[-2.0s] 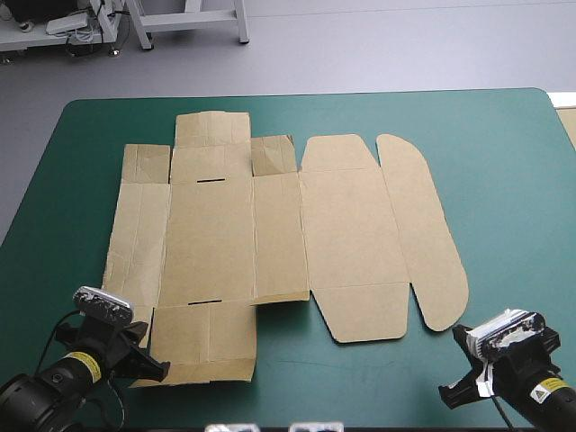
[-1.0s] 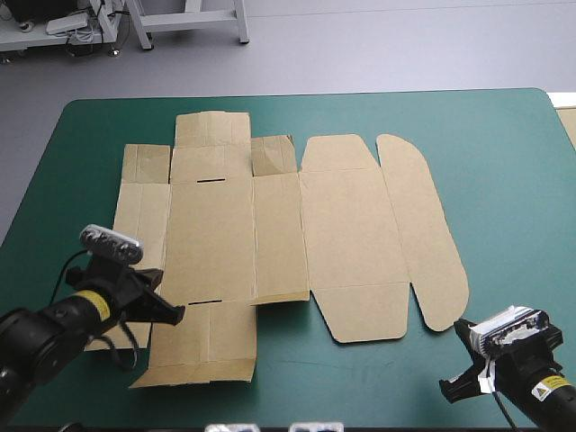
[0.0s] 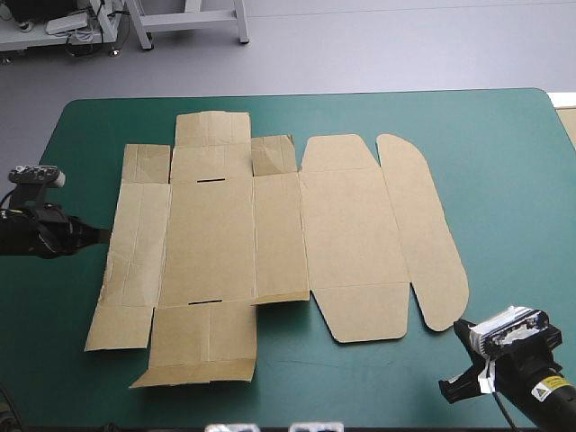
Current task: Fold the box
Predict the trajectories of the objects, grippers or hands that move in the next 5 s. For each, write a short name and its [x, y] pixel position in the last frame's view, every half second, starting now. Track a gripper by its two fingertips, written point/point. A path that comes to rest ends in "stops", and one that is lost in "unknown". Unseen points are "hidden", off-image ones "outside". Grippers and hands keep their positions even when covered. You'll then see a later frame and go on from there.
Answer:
brown cardboard box: [275, 243] [275, 243] [275, 243] [274, 238] [272, 232] [269, 226] [296, 211] [309, 227] [306, 270] [299, 281] [291, 285]
left gripper: [111, 232]/[111, 239] [91, 231]/[99, 251] [101, 269]/[118, 270] [113, 268]/[128, 265] [125, 258]/[134, 254] [136, 247]/[140, 242] [170, 201]/[174, 196] [192, 167]/[194, 163] [229, 163]/[231, 165] [228, 171]/[230, 175] [222, 181]/[224, 185]
right gripper: [471, 346]/[467, 351] [471, 344]/[467, 349] [471, 342]/[468, 348] [472, 342]/[468, 347] [472, 342]/[468, 347] [472, 342]/[468, 347] [464, 317]/[463, 355] [473, 288]/[464, 347] [476, 219]/[460, 266] [456, 138]/[442, 166] [412, 98]/[410, 114]

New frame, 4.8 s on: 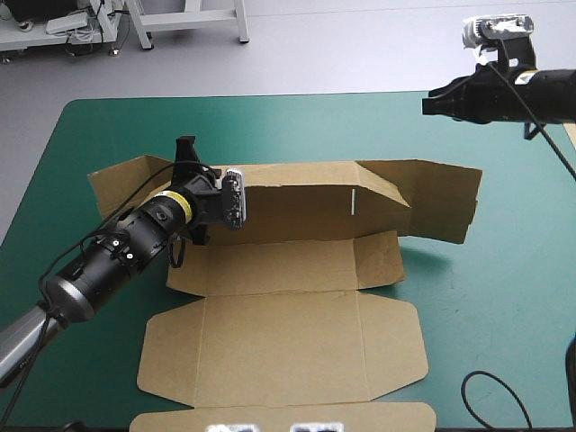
brown cardboard box: [290, 284] [292, 286] [285, 285] [279, 284] [273, 284] [267, 285] [262, 286] [266, 287] [272, 287] [278, 287] [284, 286]
left gripper: [219, 180]/[220, 185] [227, 182]/[228, 186] [222, 181]/[224, 186] [218, 181]/[220, 185] [214, 180]/[216, 185] [214, 180]/[216, 185] [214, 181]/[216, 185] [226, 181]/[228, 185] [242, 181]/[243, 185] [247, 178]/[249, 182] [253, 175]/[254, 179]
right gripper: [431, 93]/[426, 108] [387, 105]/[389, 122] [380, 133]/[382, 147] [374, 161]/[377, 171] [368, 187]/[372, 195] [364, 206]/[367, 213] [360, 224]/[363, 231] [363, 223]/[366, 231] [369, 218]/[372, 225] [359, 223]/[362, 230] [349, 228]/[353, 235]

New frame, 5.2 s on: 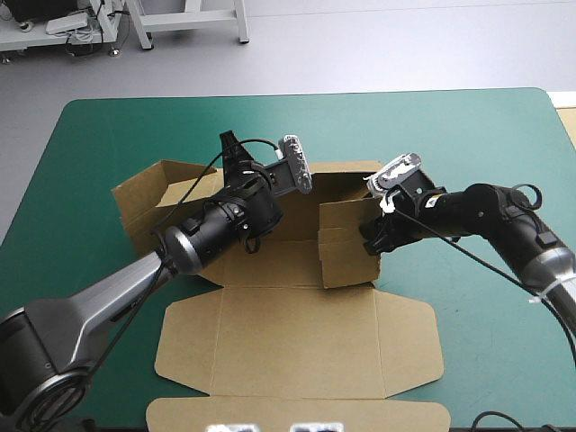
left gripper: [253, 175]/[255, 179] [248, 188]/[250, 193] [249, 193]/[251, 198] [249, 193]/[251, 198] [249, 193]/[251, 198] [249, 193]/[251, 198] [249, 193]/[251, 198] [249, 193]/[251, 198] [249, 193]/[251, 198] [249, 193]/[251, 198] [250, 199]/[251, 203]
right gripper: [360, 228]/[363, 234] [364, 238]/[366, 245] [362, 243]/[365, 249] [377, 240]/[379, 246] [452, 211]/[452, 222] [430, 179]/[431, 188] [419, 140]/[420, 147] [414, 167]/[417, 173] [399, 201]/[403, 207] [392, 225]/[395, 231] [389, 240]/[391, 247]

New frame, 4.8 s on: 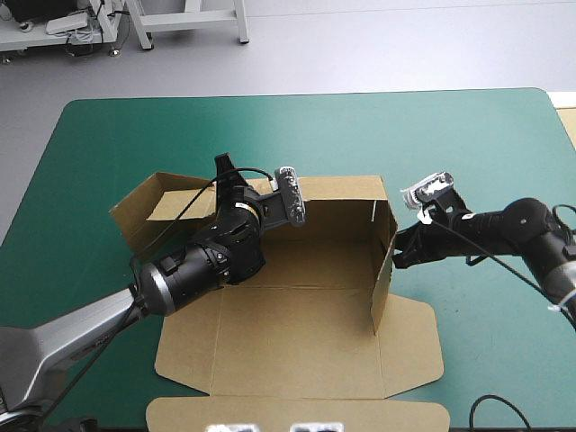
brown cardboard box: [288, 292] [289, 295] [288, 296] [288, 297] [287, 296] [288, 295] [300, 298] [318, 299] [330, 296] [340, 292] [346, 287]
left gripper: [249, 193]/[251, 198] [250, 208]/[252, 213] [249, 212]/[251, 216] [249, 214]/[250, 219] [250, 214]/[251, 218] [249, 211]/[252, 221] [267, 212]/[277, 249] [262, 207]/[277, 258] [198, 186]/[206, 211] [147, 172]/[150, 177] [141, 179]/[143, 184]
right gripper: [388, 238]/[391, 244] [390, 244]/[391, 252] [388, 251]/[366, 277] [390, 244]/[365, 270] [387, 235]/[366, 254] [386, 229]/[371, 240] [387, 222]/[380, 228] [394, 211]/[389, 217] [407, 207]/[401, 212] [413, 199]/[406, 203] [398, 180]/[389, 183]

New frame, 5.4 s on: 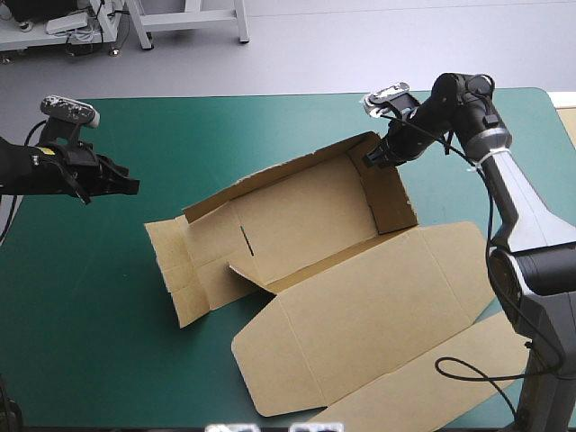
brown cardboard box: [351, 283] [343, 278] [342, 277] [343, 262] [362, 197] [383, 180] [368, 185] [374, 189] [380, 194] [384, 190] [387, 192]
left gripper: [136, 184]/[138, 189] [139, 183]/[141, 188] [140, 188]/[142, 193] [135, 185]/[137, 190] [111, 182]/[113, 187] [115, 187]/[118, 190] [183, 177]/[184, 181] [207, 162]/[208, 166] [231, 146]/[232, 151] [244, 136]/[245, 141] [251, 130]/[252, 135]
right gripper: [387, 166]/[377, 168] [384, 172]/[370, 174] [386, 181]/[372, 184] [388, 176]/[379, 181] [430, 118]/[422, 121] [479, 100]/[472, 104] [469, 101]/[462, 104] [465, 108]/[457, 111] [460, 115]/[452, 118] [460, 113]/[453, 116] [449, 114]/[442, 116]

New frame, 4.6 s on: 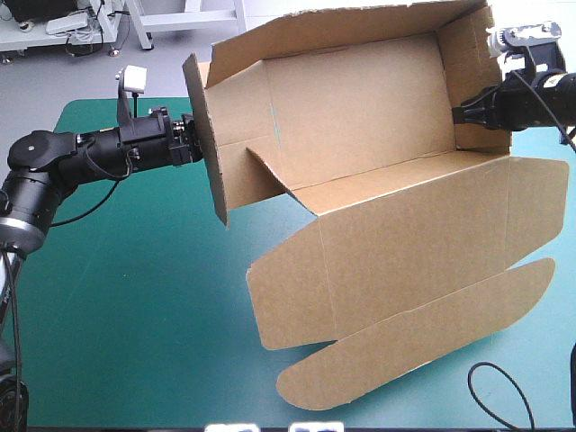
brown cardboard box: [384, 188] [389, 193] [377, 200] [379, 198] [364, 180] [355, 172] [352, 178] [360, 187] [373, 181] [373, 176] [379, 167]
left gripper: [247, 134]/[248, 139] [252, 128]/[253, 134] [260, 137]/[260, 144] [184, 109]/[184, 116] [119, 140]/[121, 146] [129, 150]/[131, 155] [172, 143]/[173, 148] [204, 140]/[205, 146] [231, 129]/[232, 134] [236, 124]/[237, 129] [238, 122]/[239, 128]
right gripper: [461, 112]/[454, 114] [445, 115]/[438, 117] [427, 117]/[419, 121] [438, 119]/[431, 122] [464, 99]/[457, 102] [473, 88]/[466, 90] [464, 91]/[457, 94] [454, 99]/[447, 102] [458, 100]/[451, 103] [458, 96]/[451, 100] [456, 92]/[449, 96]

